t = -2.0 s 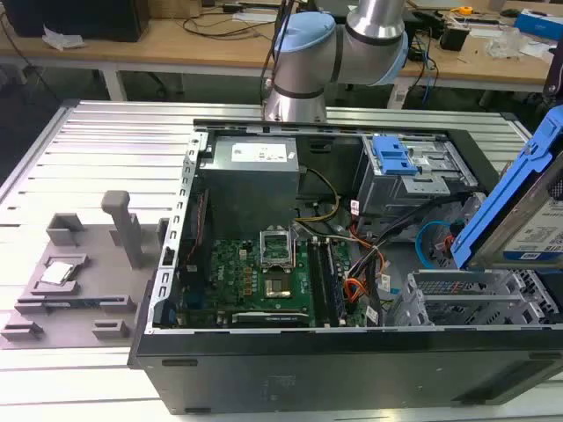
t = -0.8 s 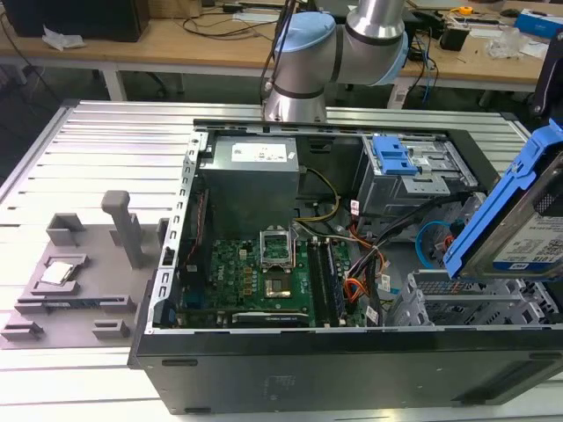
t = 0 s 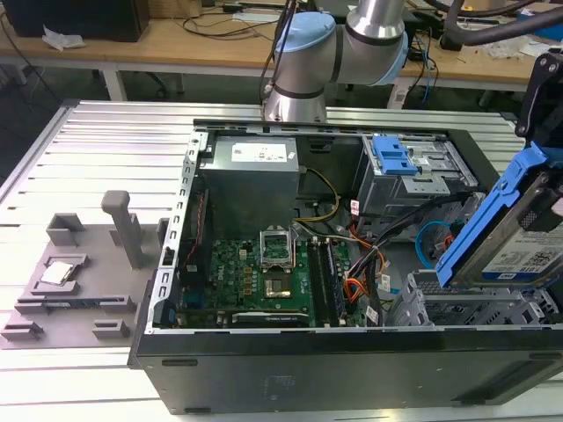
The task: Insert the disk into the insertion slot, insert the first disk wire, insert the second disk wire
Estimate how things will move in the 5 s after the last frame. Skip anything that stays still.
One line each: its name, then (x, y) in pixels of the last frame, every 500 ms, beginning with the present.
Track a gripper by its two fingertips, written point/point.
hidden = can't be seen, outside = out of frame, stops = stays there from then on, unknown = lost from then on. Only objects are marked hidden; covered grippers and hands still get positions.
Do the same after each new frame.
hard disk in blue caddy: (532, 225) (523, 229) (513, 234) (504, 240) (495, 250) (489, 257) (486, 260) (481, 268) (449, 307) stops
gripper: (519, 201)/(538, 226) (505, 203)/(522, 228) (495, 210)/(511, 234) (484, 222)/(499, 246) (476, 234)/(489, 258) (470, 242)/(483, 266) (468, 245)/(481, 268) (468, 245)/(481, 268) (467, 241)/(483, 271) (467, 242)/(483, 271) (470, 250)/(478, 264)

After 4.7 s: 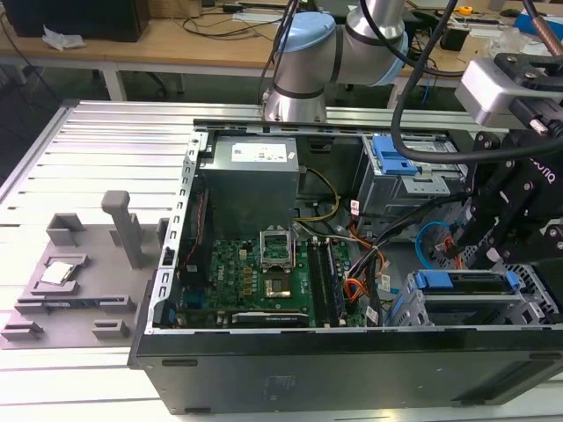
gripper: (467, 242)/(482, 271) (473, 255)/(475, 258) (474, 256)/(474, 257) (474, 258)/(474, 258) (483, 262)/(483, 262) (489, 267)/(489, 267) (489, 267)/(489, 267) (488, 267)/(489, 267) (484, 258)/(494, 275) (484, 247)/(493, 263) (483, 227)/(492, 242)

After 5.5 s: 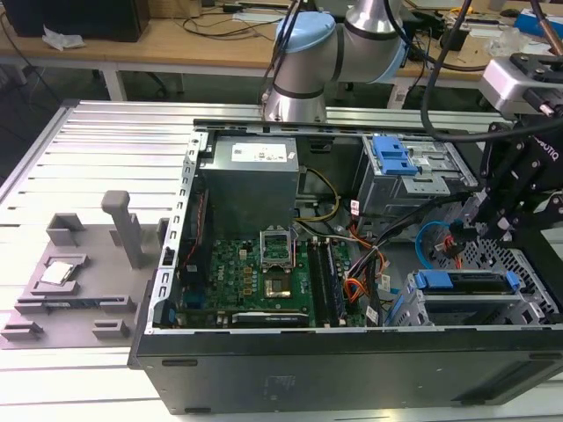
red-orange power cable with black plug: (456, 244) (456, 244) (456, 244) (454, 245) (455, 248) (462, 254) (465, 258) (467, 262) stops
gripper: (483, 222)/(492, 237) (476, 227)/(485, 241) (472, 230)/(481, 245) (475, 235)/(479, 242) (476, 236)/(478, 241) (487, 252)/(490, 258) (494, 261)/(498, 267) (496, 265)/(499, 271) (499, 268)/(502, 273) stops

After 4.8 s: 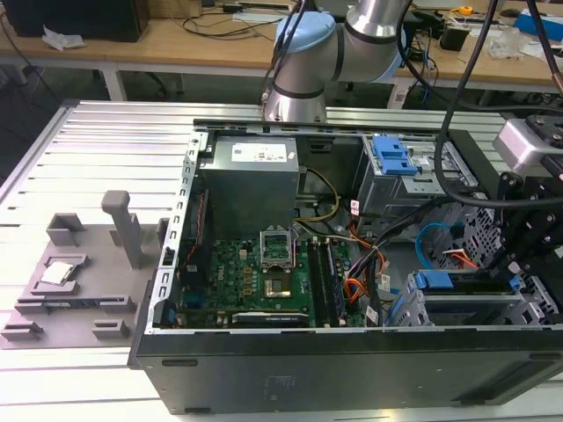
gripper: (500, 272)/(503, 277) (499, 268)/(506, 280) (502, 264)/(509, 275) (494, 271)/(494, 271) (493, 272)/(493, 273) (505, 258)/(506, 259) (512, 250)/(513, 250) (513, 250)/(513, 250) (513, 250)/(513, 250) (510, 246)/(516, 254) (505, 239)/(517, 255)

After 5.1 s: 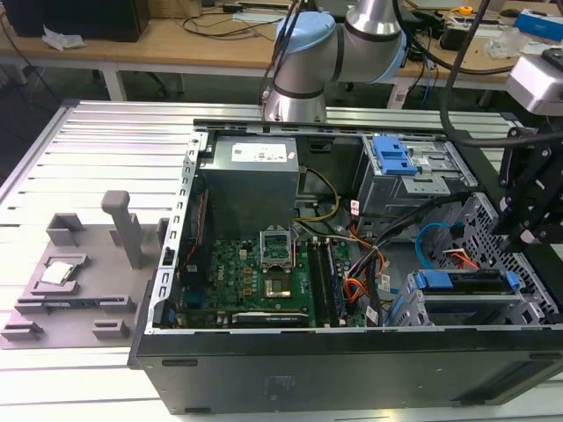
gripper: (503, 235)/(514, 252) (491, 228)/(502, 244) (479, 220)/(488, 235) (462, 219)/(471, 234) (458, 222)/(468, 237) (454, 225)/(465, 239) (460, 233)/(462, 235) (462, 236)/(462, 236) (461, 235)/(466, 241) (457, 235)/(462, 240) (456, 238)/(461, 243)

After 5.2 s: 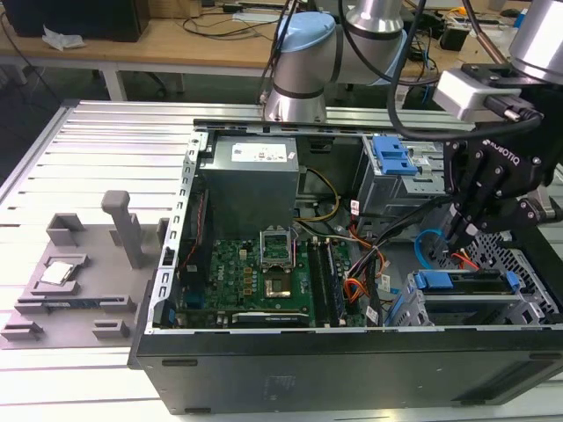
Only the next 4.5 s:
gripper: (456, 240)/(461, 245) (454, 243)/(458, 249) (457, 239)/(462, 244) (458, 240)/(463, 246) (455, 239)/(464, 250) (454, 241)/(463, 251) (457, 243)/(460, 248) (458, 247)/(462, 251) (463, 256)/(467, 260) (466, 263)/(470, 267)

